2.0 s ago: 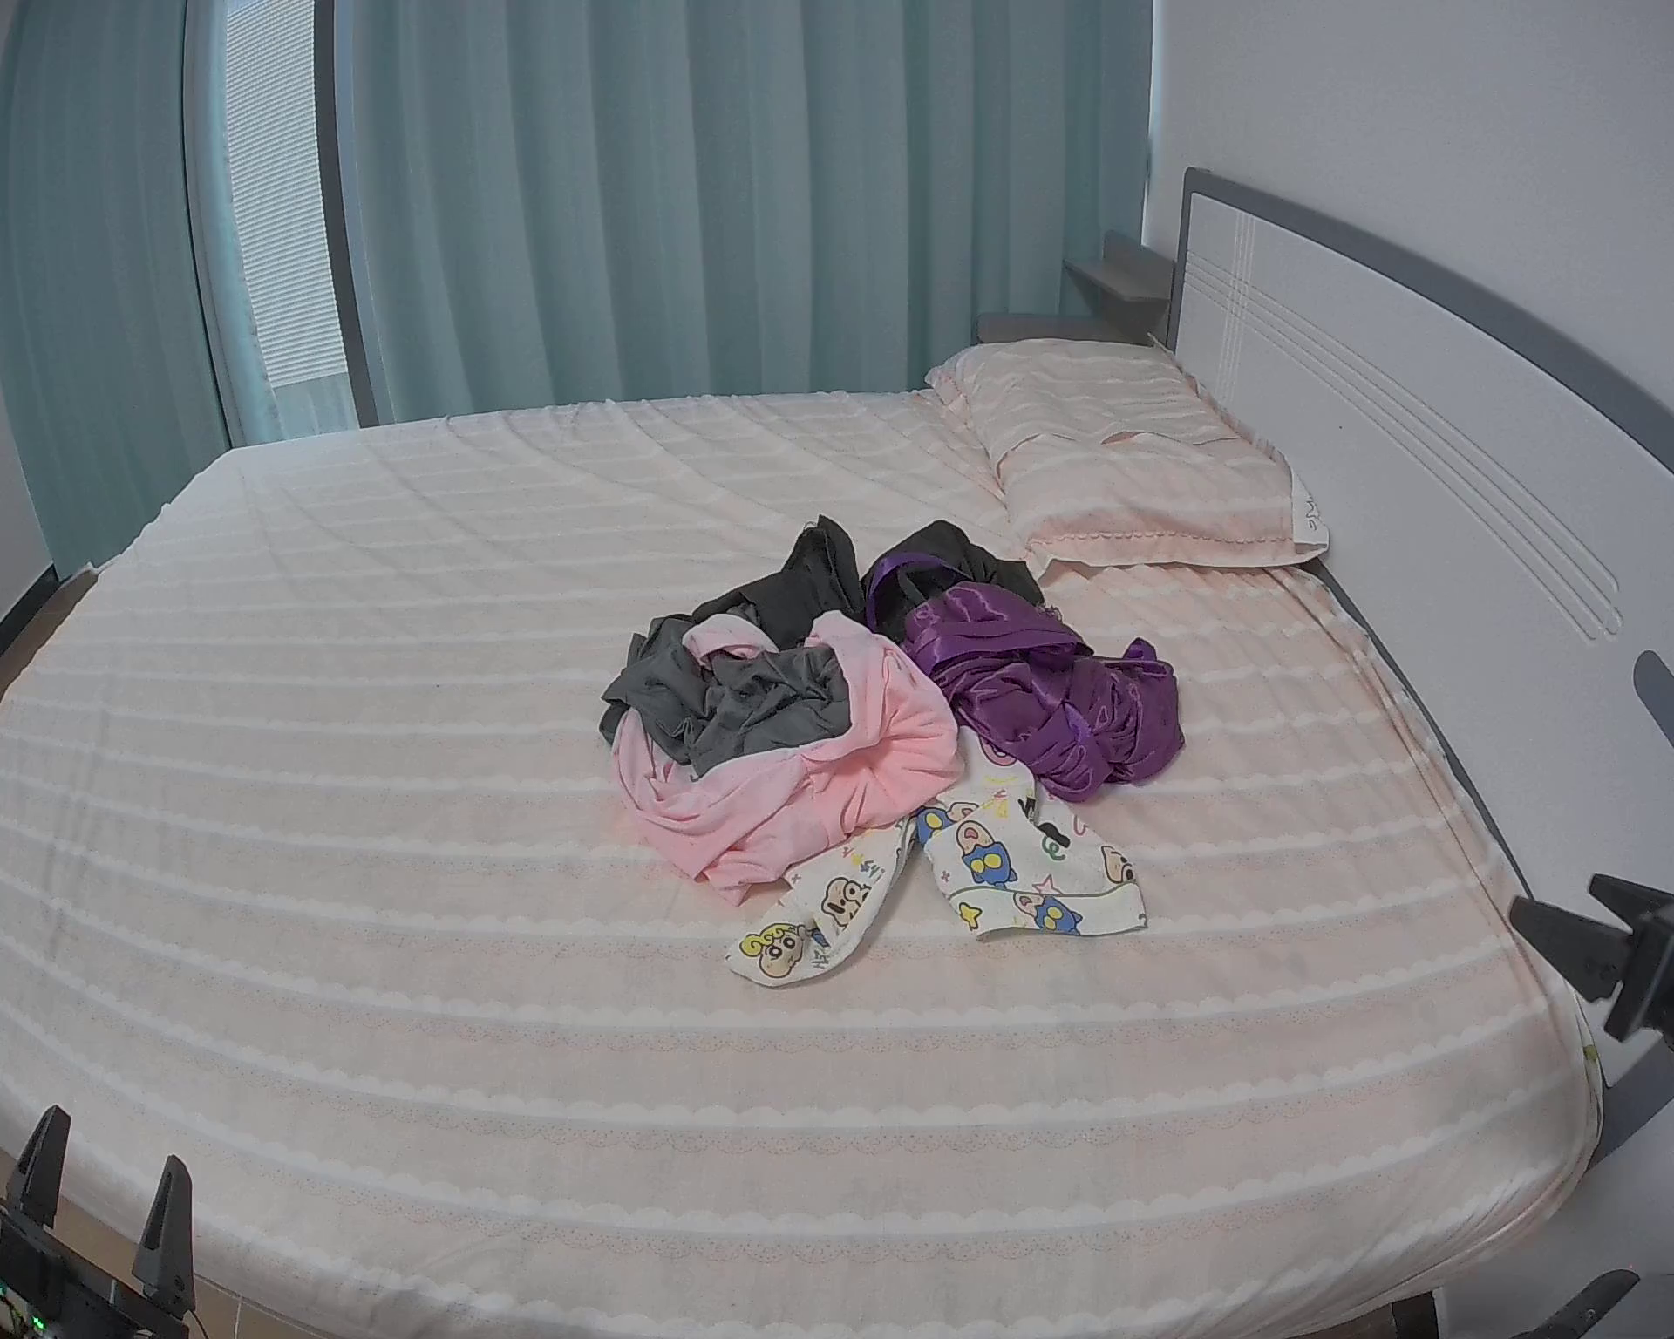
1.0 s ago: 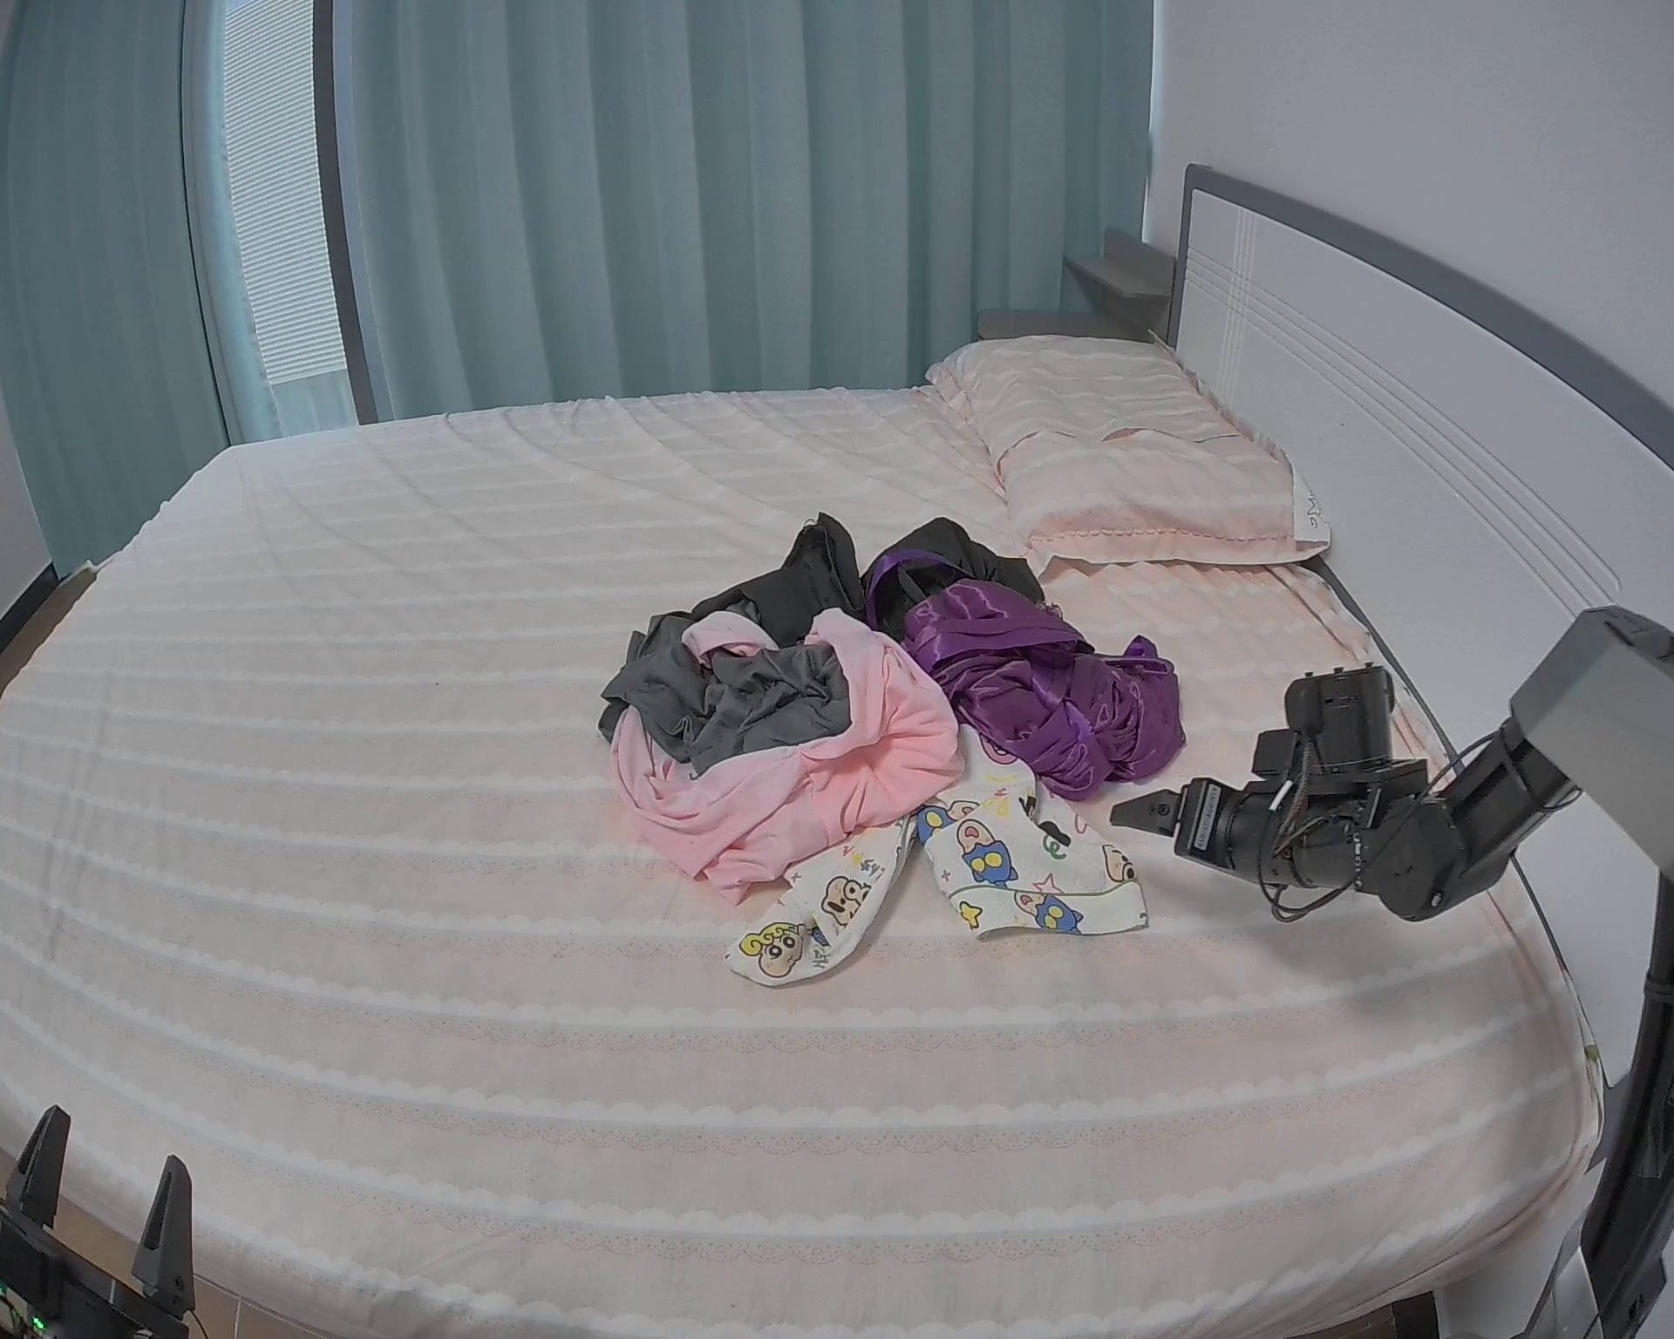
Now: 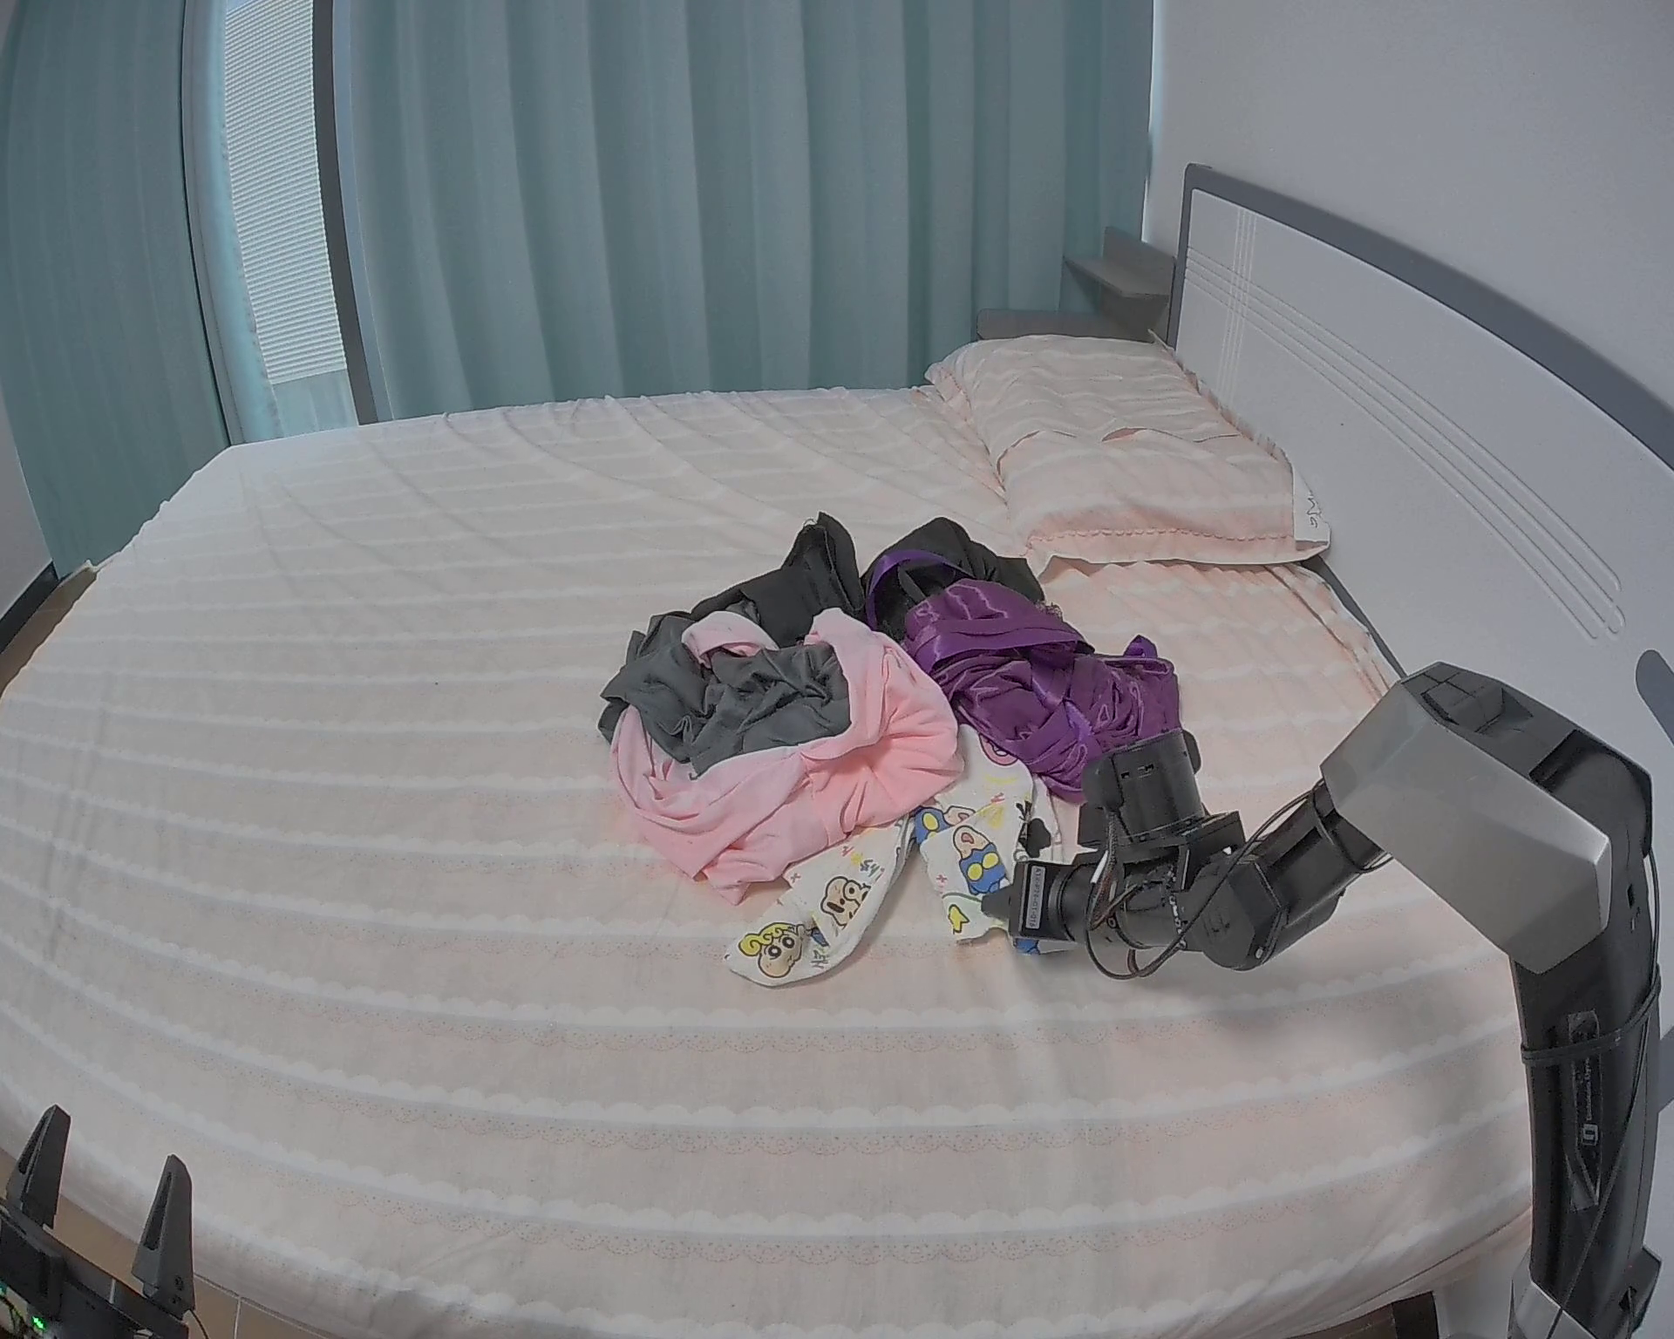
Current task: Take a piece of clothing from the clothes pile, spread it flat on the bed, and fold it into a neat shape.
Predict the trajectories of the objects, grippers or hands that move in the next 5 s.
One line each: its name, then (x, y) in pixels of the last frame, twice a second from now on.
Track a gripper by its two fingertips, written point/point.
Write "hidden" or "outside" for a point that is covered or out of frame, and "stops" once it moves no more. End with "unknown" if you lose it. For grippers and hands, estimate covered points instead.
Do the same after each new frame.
white cartoon-print pajama shirt: (947, 858) (959, 864) (971, 870) (1004, 888) (1044, 909) (1086, 931) (1133, 951) (1164, 956) (1170, 940) (1124, 954) (1067, 879)
robot's left gripper: (63, 1112)/(175, 1160) (63, 1112)/(175, 1160) (63, 1112)/(175, 1160) (50, 1085)/(158, 1146) (129, 934)/(243, 1028) (446, 927)/(573, 1013) (723, 1017)/(854, 1083) (799, 1042)/(924, 1098) (830, 1010)/(944, 1042) (817, 1030)/(825, 1031) (783, 805)/(792, 805)
robot's right gripper: (989, 905)/(1039, 911) (1032, 900)/(1042, 902) (1105, 957)/(1115, 959) (1182, 990)/(1190, 991) (1249, 981)/(1253, 982) (1343, 933)/(1341, 935) (1413, 863)/(1406, 867) (1420, 823)/(1412, 827) (1418, 770)/(1410, 776) (1374, 776)/(1370, 782) (1190, 633)/(1195, 642)

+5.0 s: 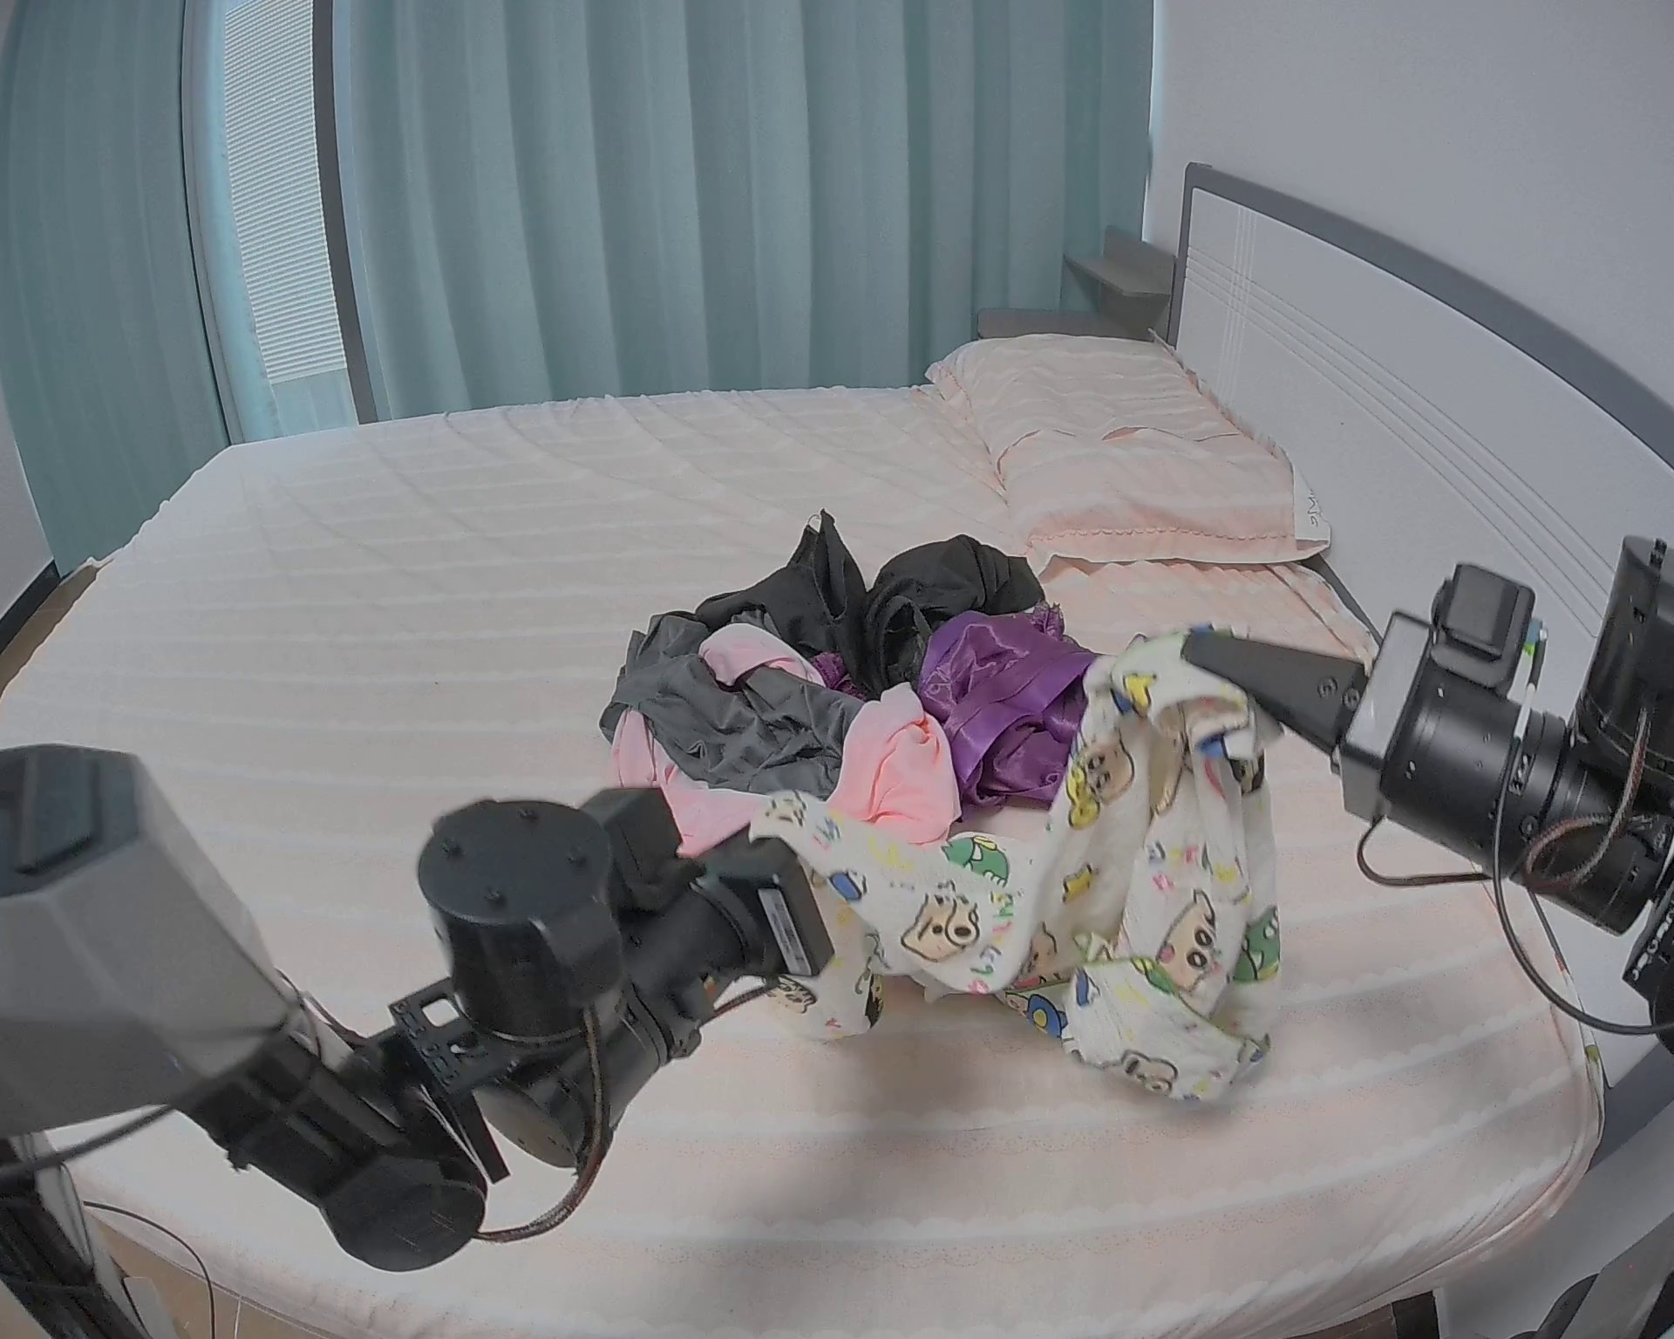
white cartoon-print pajama shirt: (1067, 879) (968, 863) (929, 947) (911, 941) (898, 935) (911, 931) (931, 931) (947, 931) (948, 932) (956, 938) (977, 937)
robot's left gripper: (783, 805)/(792, 805) (670, 732)/(680, 730) (648, 898)/(657, 896) (648, 925)/(657, 923) (637, 916)/(646, 915) (613, 892)/(622, 890) (589, 850)/(597, 847) (563, 819)/(572, 816) (556, 812)/(565, 808) (559, 816)/(567, 813) (567, 827)/(575, 824)
robot's right gripper: (1190, 633)/(1195, 642) (1127, 650)/(1132, 658) (1092, 817)/(1098, 822) (1088, 834)/(1094, 838) (1096, 820)/(1103, 824) (1109, 780)/(1115, 785) (1086, 733)/(1092, 737) (1075, 684)/(1082, 688) (1084, 655)/(1090, 660) (1088, 666)/(1094, 671) (1113, 690)/(1119, 694)

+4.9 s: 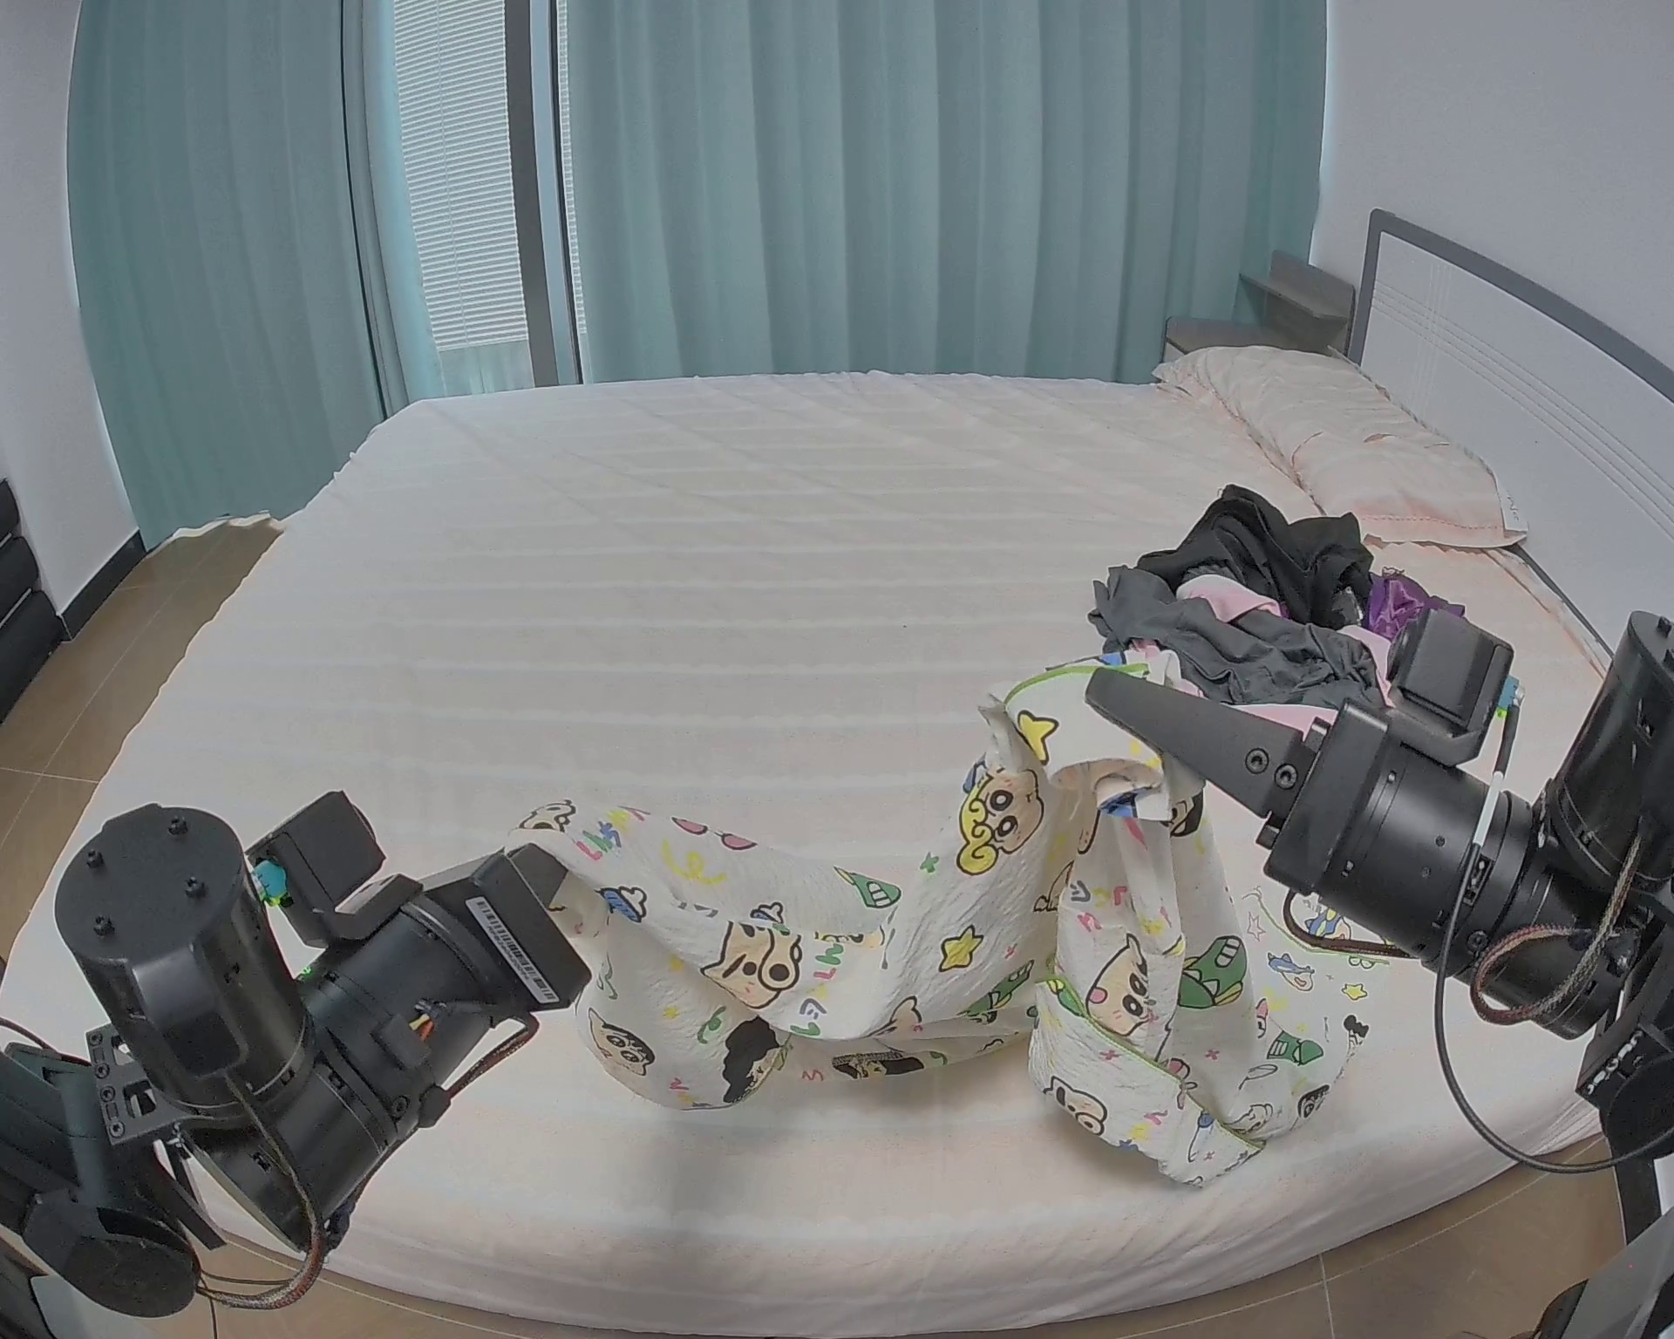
white cartoon-print pajama shirt: (973, 944) (994, 910) (1015, 876) (987, 827) (960, 779) (944, 819) (931, 881) (921, 952) (897, 1033) stops
robot's left gripper: (566, 827)/(574, 824) (592, 838)/(601, 835) (519, 767)/(528, 764) (335, 563)/(343, 557) (431, 583)/(440, 578) (487, 565)/(497, 561) (549, 612)/(557, 609) (593, 698)/(601, 695) (542, 757)/(652, 689) (498, 804)/(610, 736) (473, 917)/(574, 830)
robot's right gripper: (1104, 682)/(1110, 686) (1209, 714)/(1213, 719) (1486, 605)/(1478, 613) (1636, 240)/(1627, 255) (1376, 260)/(1378, 274) (1280, 366)/(1284, 378) (1246, 409)/(1251, 419) (1204, 519)/(1210, 528) (1129, 580)/(1192, 669) (1169, 716)/(1236, 792) (1246, 882)/(1304, 933)

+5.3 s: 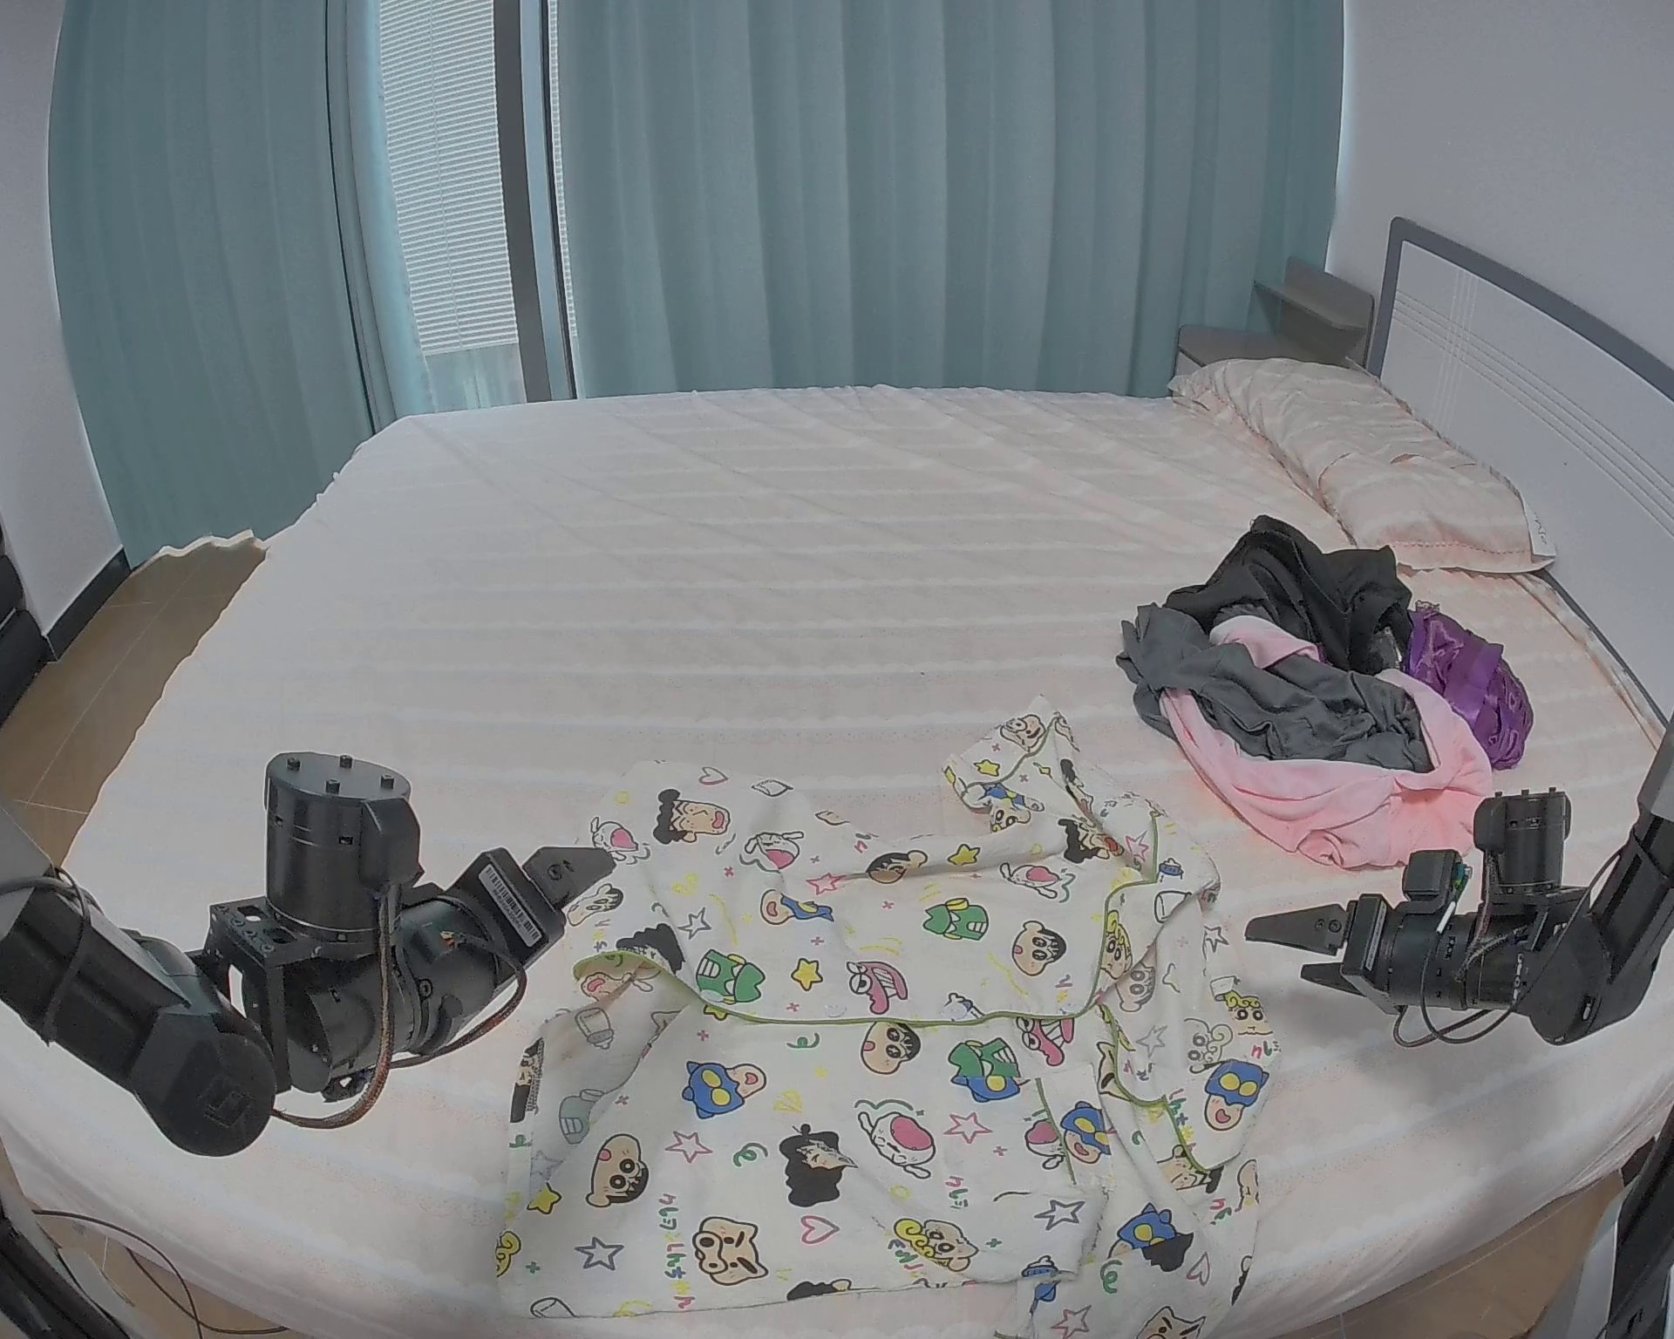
white cartoon-print pajama shirt: (897, 1043) (897, 1043) (897, 1043) (909, 1044) (921, 1045) (931, 1046) stops
robot's left gripper: (508, 955)/(604, 865) (528, 984)/(623, 894) (531, 987)/(627, 898) (531, 987)/(626, 899) (532, 989)/(630, 902) (539, 996)/(638, 911) stops
robot's right gripper: (1251, 928)/(1305, 969) (1223, 967)/(1279, 1004) (1214, 987)/(1274, 1025) (1245, 1009)/(1249, 1012) (1299, 990)/(1302, 991) (1368, 1006)/(1372, 1007) (1341, 1001)/(1410, 1010) (1319, 915)/(1388, 929) (1296, 918)/(1329, 924) (1326, 900)/(1329, 901) (1313, 880)/(1370, 906)

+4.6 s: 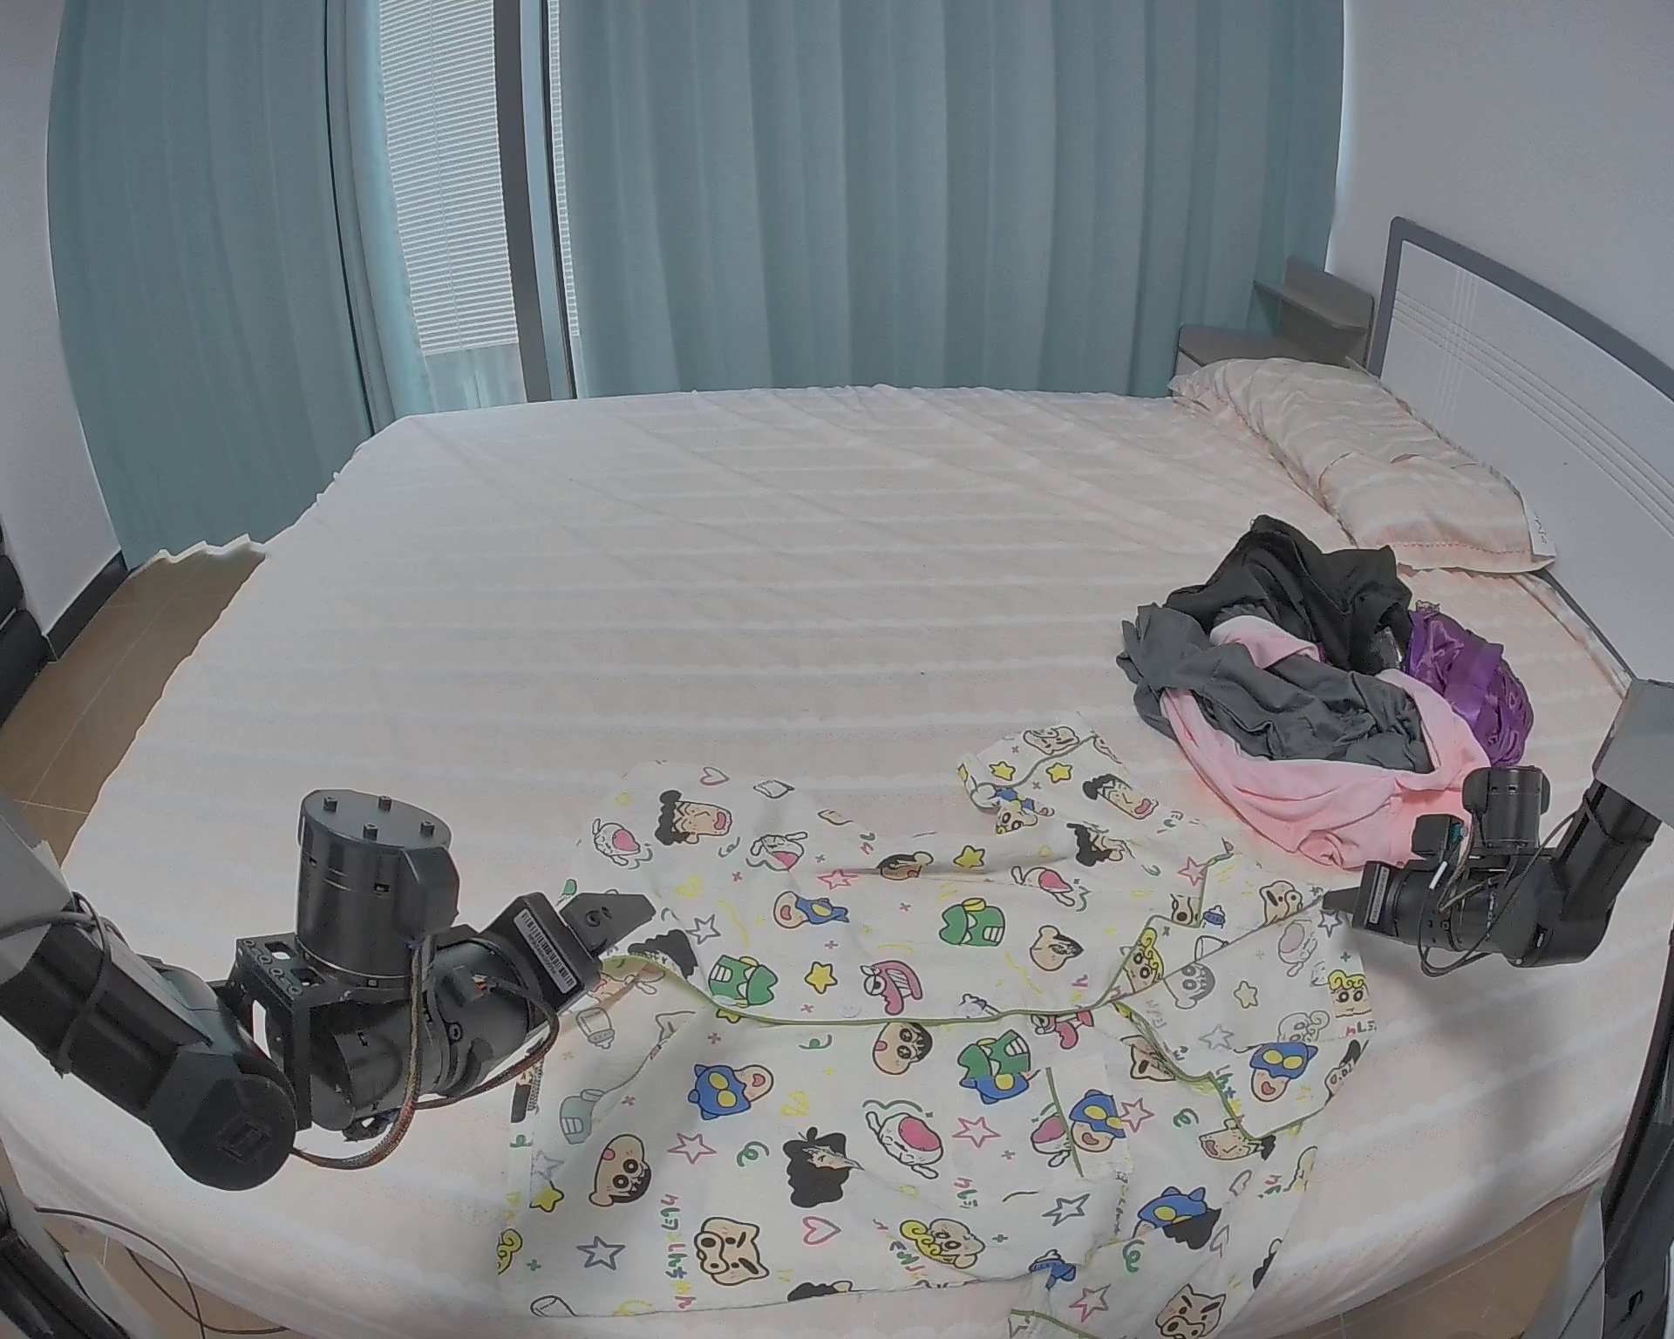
robot's left gripper: (542, 996)/(643, 911) (540, 996)/(641, 910) (550, 1000)/(643, 914) (604, 989)/(683, 894) (580, 942)/(609, 903) (543, 961)/(548, 957) (523, 1013)/(585, 971) (523, 907)/(616, 824) (548, 803)/(629, 726) (557, 836)/(633, 764) (559, 821)/(633, 750)
robot's right gripper: (1331, 899)/(1335, 900) (1315, 863)/(1379, 900) (1352, 860)/(1413, 916) (1353, 870)/(1410, 932) (1346, 873)/(1401, 938) (1345, 878)/(1399, 943) (1342, 882)/(1397, 946) (1336, 889)/(1393, 951) (1326, 899)/(1384, 960) stops

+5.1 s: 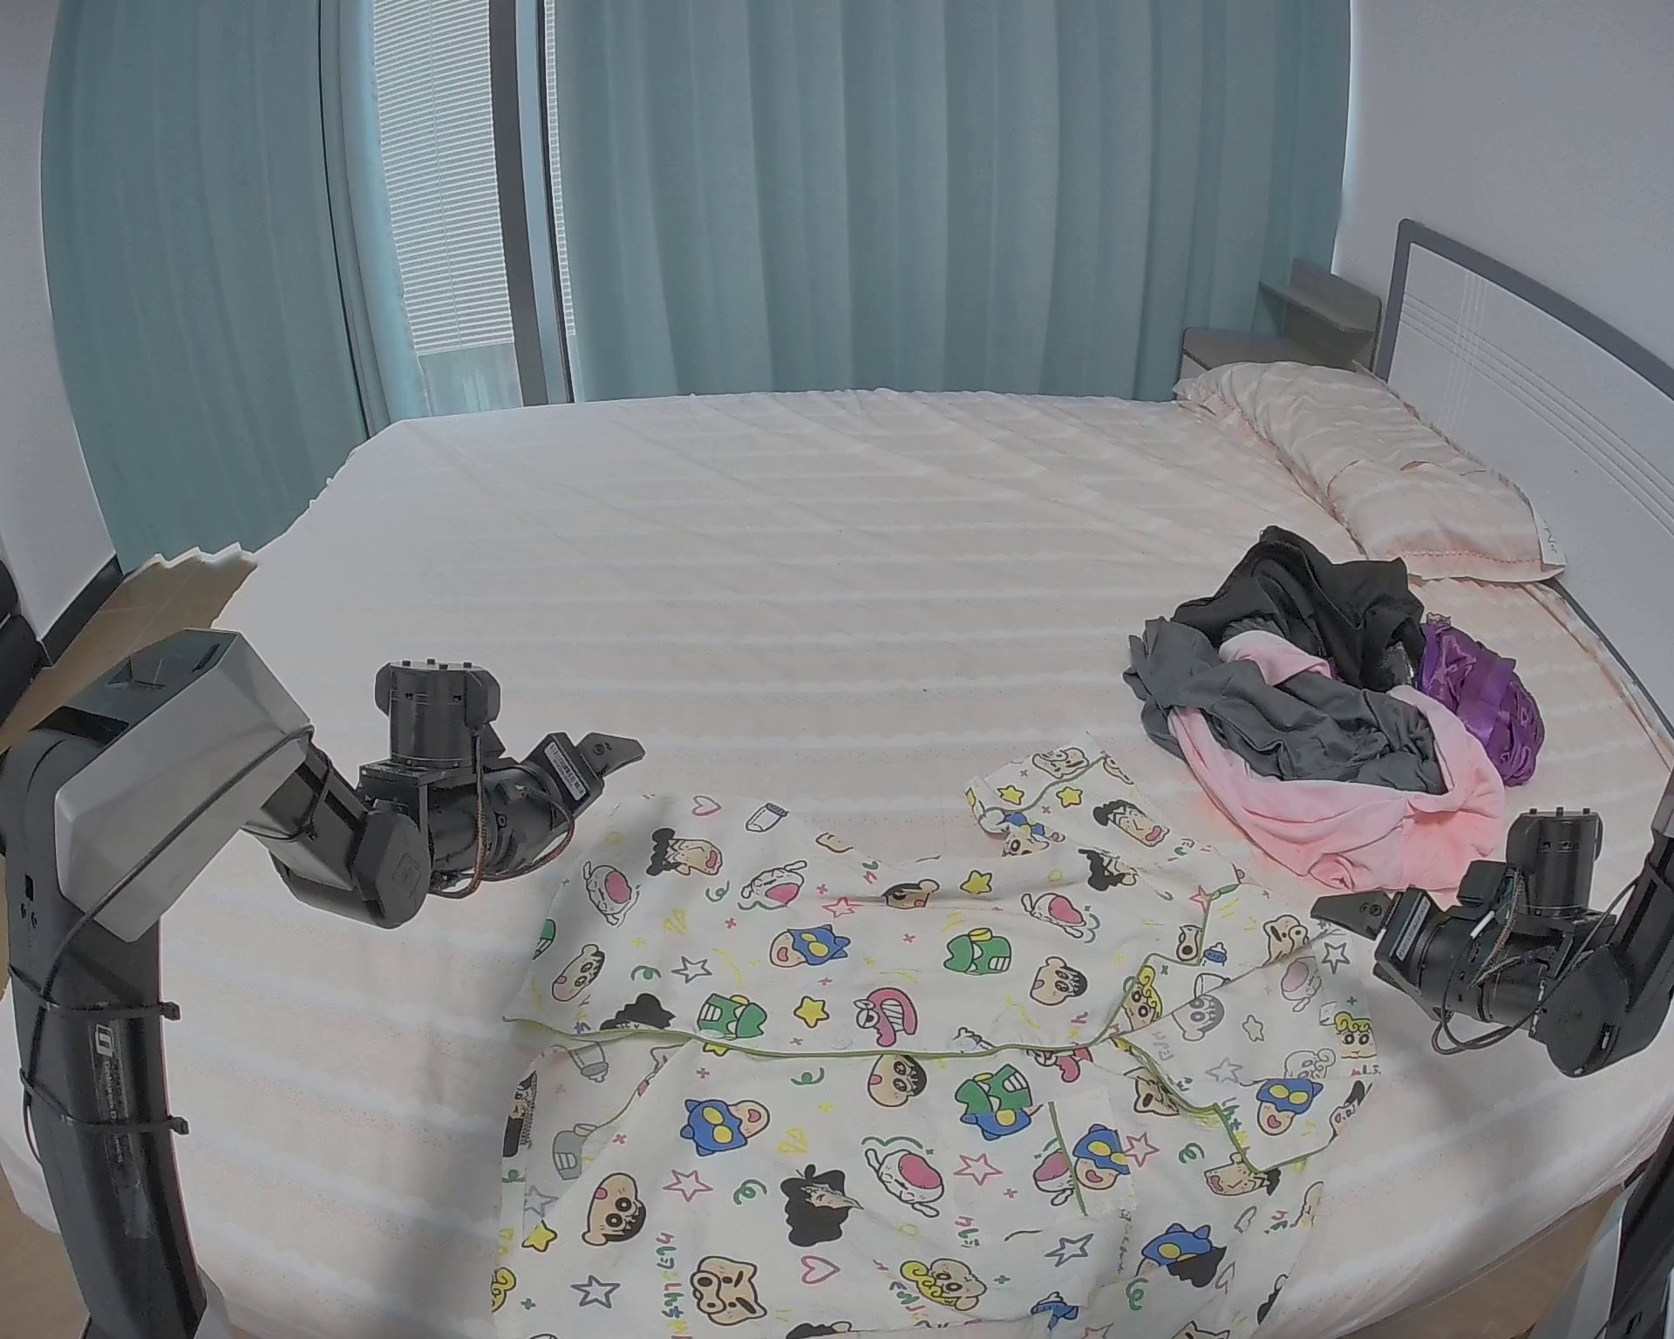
robot's left gripper: (562, 824)/(635, 754) (583, 843)/(645, 786) (635, 834)/(639, 830) (738, 866)/(743, 863) (746, 943)/(836, 900) (737, 921)/(845, 863) (606, 827)/(694, 754) (604, 895)/(690, 826) (630, 960)/(731, 902) (663, 1028)/(775, 982) (665, 1003)/(780, 954)

